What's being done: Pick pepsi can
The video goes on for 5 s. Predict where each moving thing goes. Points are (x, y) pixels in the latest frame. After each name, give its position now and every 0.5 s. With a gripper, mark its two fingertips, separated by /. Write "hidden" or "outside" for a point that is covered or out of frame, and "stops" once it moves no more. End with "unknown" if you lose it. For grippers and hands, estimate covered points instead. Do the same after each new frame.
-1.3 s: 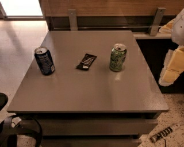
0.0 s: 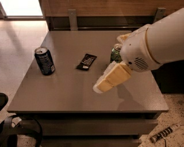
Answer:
blue Pepsi can: (45, 61) (45, 61) (45, 61) (45, 61) (45, 61) (45, 61) (45, 61) (45, 61) (44, 61) (42, 62) (41, 62)
robot gripper with yellow fingers: (95, 89)/(118, 38) (90, 83)/(116, 33) (78, 78)/(106, 33) (63, 75)/(91, 36) (51, 73)/(80, 39) (43, 72)/(73, 43) (35, 74)/(67, 45) (28, 75)/(61, 46) (29, 72)/(55, 48) (32, 67)/(47, 51) (32, 65)/(45, 52)

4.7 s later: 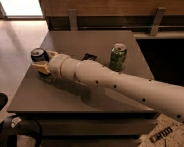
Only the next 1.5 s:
blue Pepsi can: (41, 62) (40, 63) (40, 61) (39, 59)
robot gripper with yellow fingers: (32, 65)/(45, 52) (31, 65)/(44, 53) (30, 63)/(44, 51) (30, 61)/(43, 49)

